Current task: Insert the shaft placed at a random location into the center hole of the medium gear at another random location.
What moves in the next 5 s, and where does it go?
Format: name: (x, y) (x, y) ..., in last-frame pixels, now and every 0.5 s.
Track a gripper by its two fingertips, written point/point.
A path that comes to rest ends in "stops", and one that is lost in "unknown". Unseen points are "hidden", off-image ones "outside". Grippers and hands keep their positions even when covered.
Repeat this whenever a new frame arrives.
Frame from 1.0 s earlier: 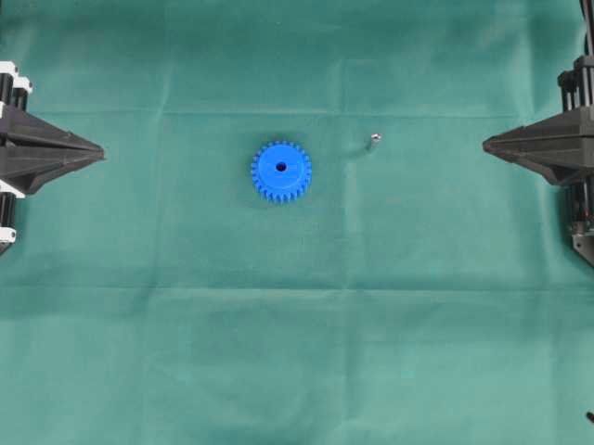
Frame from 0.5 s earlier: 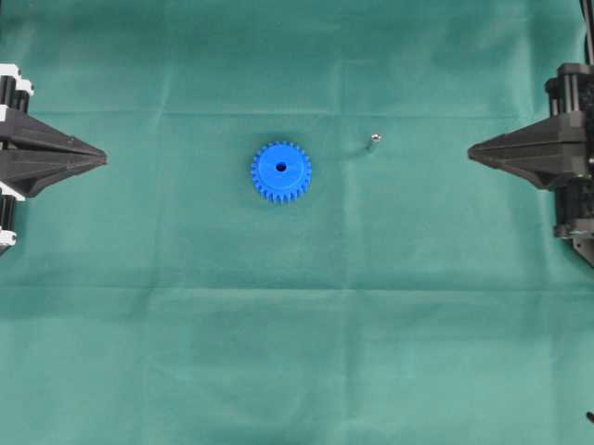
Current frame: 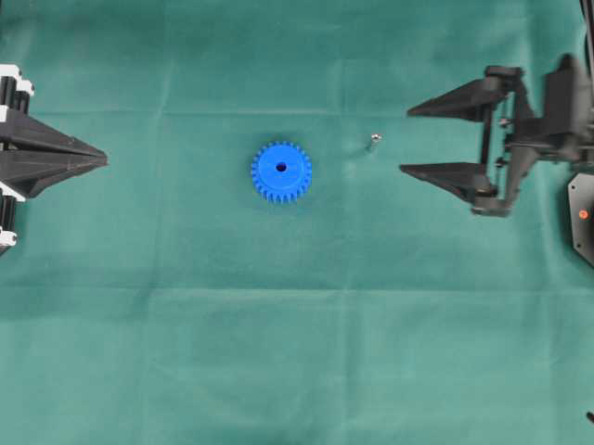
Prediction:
robot's right gripper: (397, 166)/(403, 107) (368, 165)/(377, 114) (361, 167)/(371, 119) (365, 148)/(368, 136) (366, 143)/(368, 136) (360, 128)/(362, 120) (361, 123)/(363, 115) (328, 131)/(330, 123) (266, 144)/(267, 137) (264, 146)/(265, 138) (263, 159)/(264, 151)

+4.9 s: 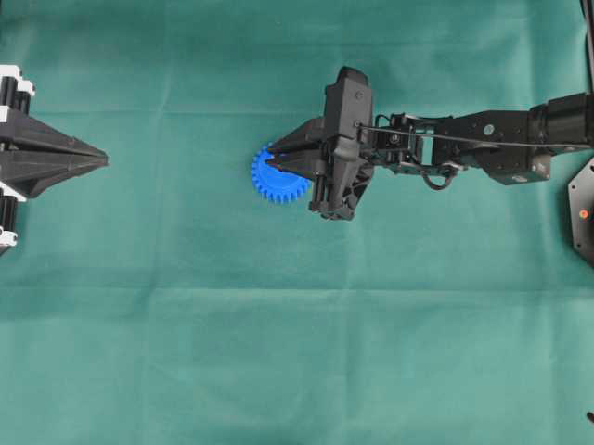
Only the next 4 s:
robot's right gripper: (263, 159)/(265, 152) (263, 158)/(264, 151) (266, 149)/(267, 141) (265, 157)/(266, 149) (267, 161)/(268, 153) (269, 165)/(270, 158) (267, 166)/(268, 159) (267, 166)/(269, 158) (260, 178)/(270, 127)

